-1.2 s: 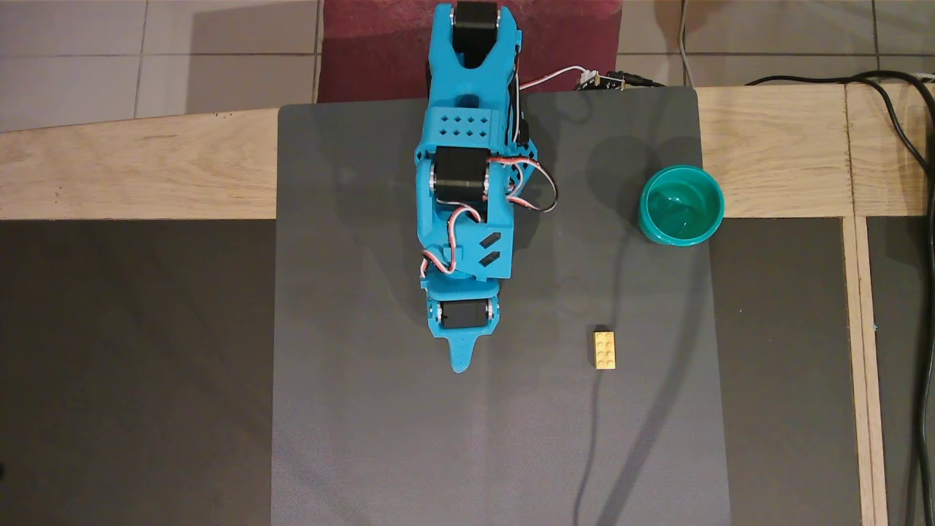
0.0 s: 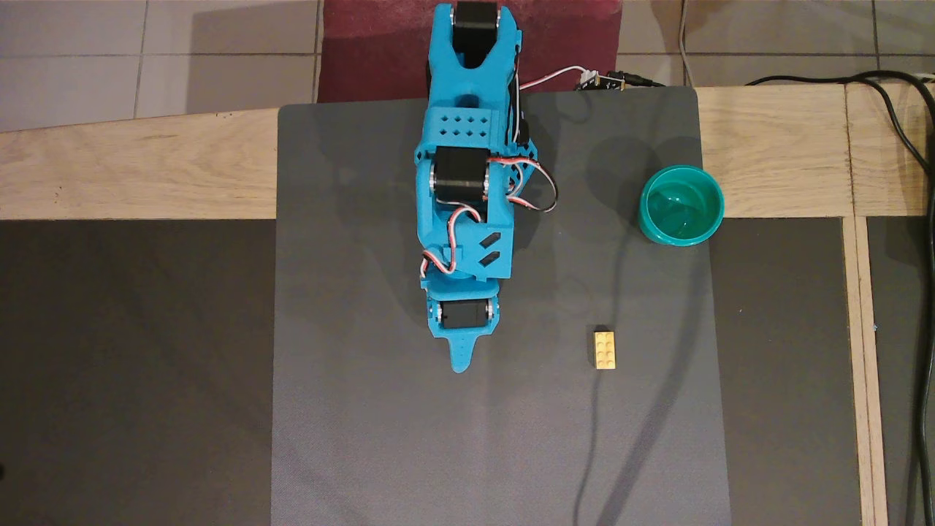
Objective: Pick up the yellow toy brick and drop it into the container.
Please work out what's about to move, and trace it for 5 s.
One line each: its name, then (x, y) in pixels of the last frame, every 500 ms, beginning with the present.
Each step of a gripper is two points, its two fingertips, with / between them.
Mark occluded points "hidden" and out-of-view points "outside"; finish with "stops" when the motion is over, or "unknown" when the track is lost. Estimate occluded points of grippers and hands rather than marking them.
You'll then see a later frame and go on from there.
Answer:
blue robot gripper: (459, 371)/(460, 365) (487, 357)/(487, 351) (516, 343)/(514, 338) (571, 330)/(567, 327) (603, 300)/(599, 300) (625, 323)/(600, 320) (618, 345)/(581, 339) (618, 345)/(581, 339) (602, 351)/(561, 348) (593, 346)/(568, 342) (592, 344)/(571, 339)

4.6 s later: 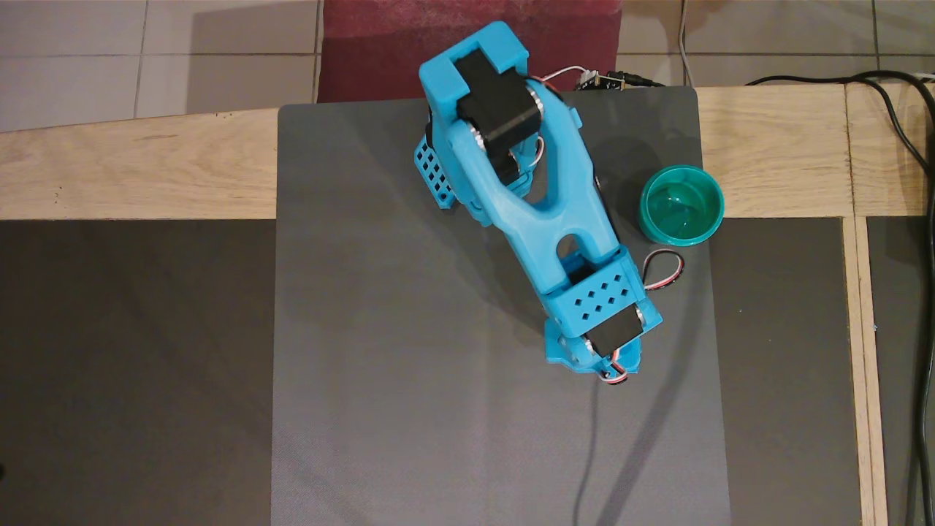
yellow toy brick: hidden hidden hidden (670, 272) (692, 228) (708, 193) (683, 209) hidden (665, 216) stops
blue robot gripper: (592, 345)/(570, 340) (592, 343)/(571, 339) (643, 310)/(621, 305) (682, 271)/(658, 268) (702, 223)/(679, 226) (718, 184)/(695, 193) (723, 180)/(694, 191) (689, 275)/(671, 276) (541, 365)/(539, 357) (466, 357)/(466, 351) (471, 363)/(471, 358)

